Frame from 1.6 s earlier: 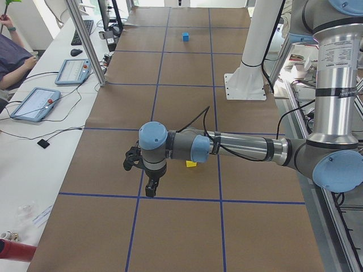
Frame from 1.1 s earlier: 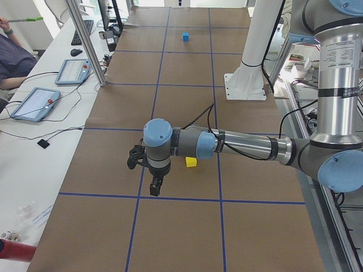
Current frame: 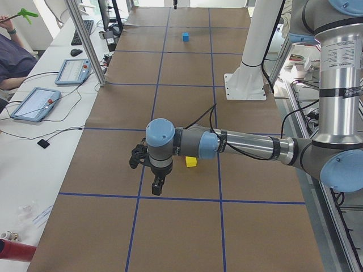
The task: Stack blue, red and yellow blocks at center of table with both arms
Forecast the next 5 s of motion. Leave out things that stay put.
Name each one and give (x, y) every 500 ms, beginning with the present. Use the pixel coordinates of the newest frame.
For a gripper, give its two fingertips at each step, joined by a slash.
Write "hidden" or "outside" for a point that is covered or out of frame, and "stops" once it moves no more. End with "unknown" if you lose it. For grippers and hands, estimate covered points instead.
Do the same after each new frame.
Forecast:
blue block: (185, 37) (185, 37) (185, 37) (185, 37) (185, 37) (185, 37) (184, 37) (175, 42) (170, 44) (171, 74) (172, 79)
robot's right gripper: (176, 9)/(176, 5) (180, 25)/(178, 21) (183, 33)/(182, 29) (184, 36)/(184, 31) (186, 38)/(185, 33) (187, 40)/(186, 35) (185, 38)/(184, 35) (174, 40)/(174, 37) (169, 59)/(168, 55) (171, 79)/(171, 75) (172, 85)/(173, 80)

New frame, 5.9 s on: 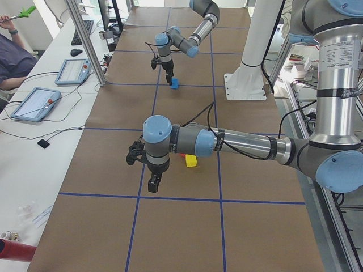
green-tipped grabber stick: (18, 15) (17, 16) (16, 16) (15, 17) (15, 18) (14, 20) (13, 21) (12, 21) (11, 21) stops
robot's left gripper: (155, 189)/(162, 170) (154, 165)/(157, 148) (168, 140)/(163, 126) (189, 132)/(179, 121) (197, 133)/(187, 123) (197, 139)/(187, 130) (197, 145)/(187, 135) (197, 147)/(187, 137) (192, 149)/(182, 139) (190, 150)/(180, 140) (190, 152)/(180, 143)
robot's right gripper: (171, 85)/(173, 77) (166, 69)/(168, 62) (165, 51)/(165, 44) (165, 44)/(164, 37) stops

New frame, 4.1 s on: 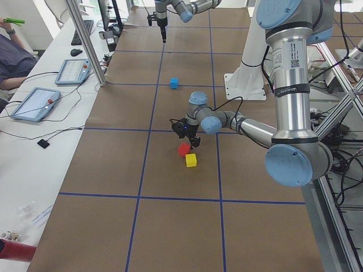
red block: (184, 150) (184, 150) (184, 150) (184, 150) (184, 150) (184, 148) (182, 131) (179, 106) (176, 81) (175, 75) (174, 74)
green-tipped grabber stick: (10, 21) (9, 21) (8, 20) (7, 20) (14, 22) (13, 18) (12, 17) (13, 18) (14, 19) (10, 16) (5, 13)
robot's left gripper: (191, 149)/(181, 139) (190, 151)/(180, 141) (190, 153)/(180, 143) (190, 154)/(179, 144) (189, 156)/(179, 146) (187, 154)/(180, 148) (185, 144)/(180, 138) (177, 115)/(175, 109) (176, 84)/(175, 79) (173, 75)/(174, 71) (172, 77)/(174, 73)
robot's right gripper: (166, 43)/(164, 36) (165, 43)/(164, 36) (166, 43)/(164, 36) (166, 43)/(164, 35) (166, 42)/(165, 35) (166, 42)/(165, 35) (167, 42)/(165, 35) (168, 38)/(166, 31) (167, 23)/(166, 17) (172, 13)/(171, 7) (176, 10)/(176, 5)

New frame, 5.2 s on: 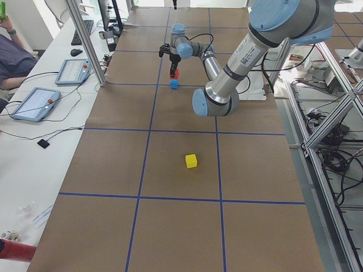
green-tipped grabber stick: (2, 11) (2, 15) (3, 18) (4, 20) (9, 18) (13, 17) (14, 21) (13, 21) (11, 18) stops
robot's left gripper: (173, 78)/(174, 73) (174, 79)/(175, 75) (174, 80)/(175, 76) (173, 81)/(174, 76) (173, 81)/(174, 76) (173, 81)/(175, 73) (169, 73)/(172, 64) (170, 95)/(174, 86) (183, 133)/(185, 121) (188, 154)/(185, 140) (189, 159)/(184, 146)

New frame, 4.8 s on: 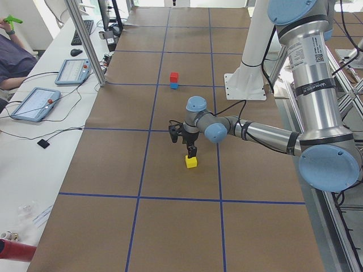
yellow block: (191, 161) (191, 161) (191, 161) (191, 161) (191, 161) (191, 161) (186, 139) (181, 116) (176, 91) (173, 69) (173, 69)
robot's left gripper: (189, 158)/(184, 144) (189, 160)/(185, 147) (191, 163)/(186, 150) (193, 164)/(189, 151) (194, 166)/(190, 153) (193, 167)/(189, 154) (193, 161)/(191, 153) (187, 139)/(187, 132) (176, 93)/(177, 87) (172, 70)/(173, 65) (168, 70)/(170, 65)
robot's right gripper: (176, 6)/(175, 1) (176, 6)/(175, 1) (176, 6)/(175, 1) (176, 6)/(175, 1) (176, 6)/(175, 1) (176, 6)/(176, 1) (176, 6)/(176, 1) (177, 5)/(177, 1) (178, 5)/(178, 0) (183, 6)/(182, 1) (184, 6)/(184, 1)

